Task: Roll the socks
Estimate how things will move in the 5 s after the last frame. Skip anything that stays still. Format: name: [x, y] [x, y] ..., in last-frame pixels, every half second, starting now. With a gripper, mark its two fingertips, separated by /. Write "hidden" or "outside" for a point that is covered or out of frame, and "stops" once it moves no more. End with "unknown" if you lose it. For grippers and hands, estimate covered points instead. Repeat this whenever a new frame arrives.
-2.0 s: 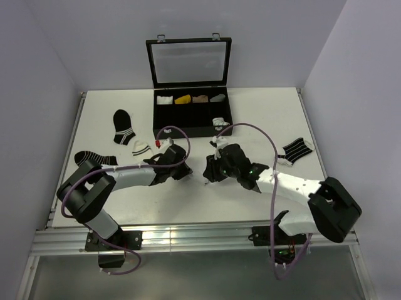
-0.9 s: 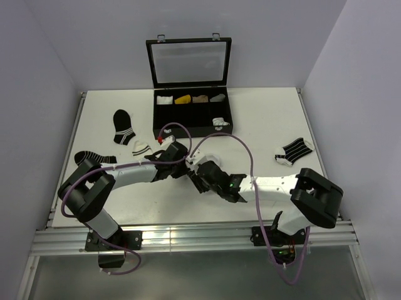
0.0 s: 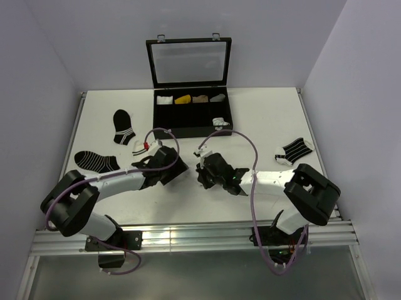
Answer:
robot's left gripper: [174, 176]/[187, 167] [179, 174]/[191, 164] [184, 174]/[196, 166] [194, 169]/[201, 164] [195, 169]/[201, 165] [195, 169]/[201, 166] [194, 170]/[201, 166] [185, 173]/[199, 164] [186, 173]/[198, 164] [193, 171]/[205, 164] [199, 168]/[208, 162]
robot's right gripper: [200, 179]/[200, 179] [205, 175]/[205, 175] [207, 175]/[207, 175] [207, 174]/[209, 174] [209, 167]/[214, 166] [201, 177]/[208, 173] [201, 175]/[205, 173] [202, 174]/[202, 174] [207, 172]/[207, 172] [209, 171]/[209, 171] [212, 170]/[213, 170]

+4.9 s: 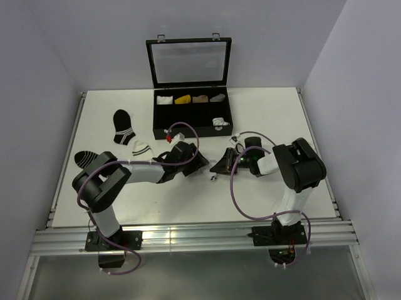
plain white sock: [212, 171] [213, 171] [211, 171] [206, 171] [202, 172] [200, 173] [200, 173] [198, 170] hidden hidden hidden
robot's left gripper: [197, 168]/[208, 162] [202, 166]/[206, 164] [202, 166]/[205, 164] [196, 166]/[201, 163] [176, 176]/[189, 167] [179, 176]/[191, 168] [189, 169]/[193, 166] [193, 167]/[196, 165] stops
robot's right gripper: [212, 171]/[212, 171] [216, 166]/[219, 167] [208, 173]/[215, 169] [206, 171]/[206, 171] [198, 176]/[198, 176] [196, 175]/[196, 175] [199, 170]/[200, 170] [197, 175]/[205, 169] [194, 180]/[203, 171] [194, 178]/[201, 170] [192, 178]/[200, 171]

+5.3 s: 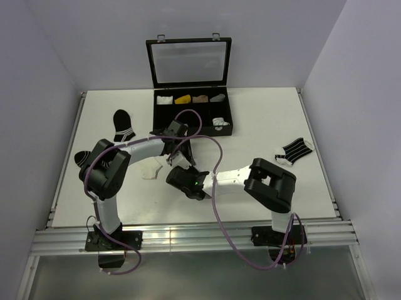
robot's left gripper: [191, 166]/[194, 165] [176, 168]/[191, 162] [169, 173]/[180, 163] [181, 169]/[191, 160] [189, 167]/[190, 166] [189, 167]/[190, 166] [189, 167]/[190, 166] [188, 166]/[189, 166] [171, 160]/[181, 152] [137, 150]/[149, 138] [110, 147]/[126, 134]
robot's right gripper: [195, 176]/[198, 173] [195, 174]/[196, 173] [192, 174]/[194, 172] [191, 175]/[193, 174] [192, 175]/[194, 174] [192, 176]/[200, 169] [189, 180]/[198, 172] [190, 177]/[195, 172] [197, 176]/[202, 172] [204, 157]/[209, 154] [205, 116]/[210, 112]

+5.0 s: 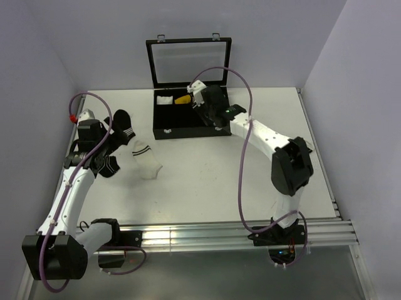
robot's left gripper: [109, 147]/[125, 135] [102, 149]/[118, 136] [102, 150]/[118, 137] stops
robot's right gripper: [205, 116]/[210, 113] [205, 124]/[209, 120] [202, 126]/[205, 121] [203, 126]/[206, 122] [205, 126]/[209, 122] [205, 126]/[208, 123] [204, 126]/[207, 122] [203, 126]/[208, 121] stops

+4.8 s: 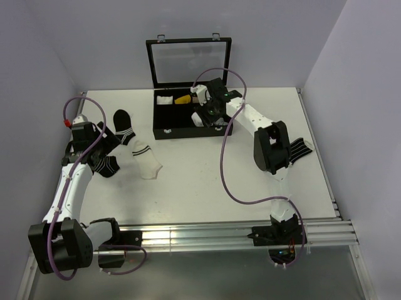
robot's right gripper: [204, 126]/[210, 120] [204, 126]/[208, 123] [206, 126]/[209, 125] [205, 124]/[211, 120] [199, 115]/[205, 111] [191, 116]/[198, 112] [195, 119]/[200, 115] [197, 121]/[197, 121] [196, 124]/[198, 123] [195, 126]/[201, 122] [196, 117]/[205, 112]

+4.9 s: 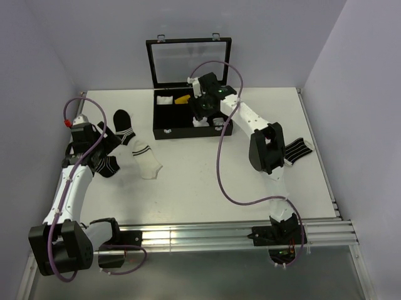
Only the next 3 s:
robot's left gripper: [104, 151]/[119, 139] [103, 149]/[118, 137] [103, 149]/[118, 137] [103, 149]/[118, 137] [88, 140]/[105, 127] [48, 147]/[71, 130] [31, 164]/[53, 143]
robot's right gripper: [196, 119]/[205, 114] [199, 120]/[205, 117] [197, 126]/[203, 124] [198, 125]/[205, 122] [218, 95]/[237, 92] [281, 116]/[308, 120] [301, 132]/[327, 137]

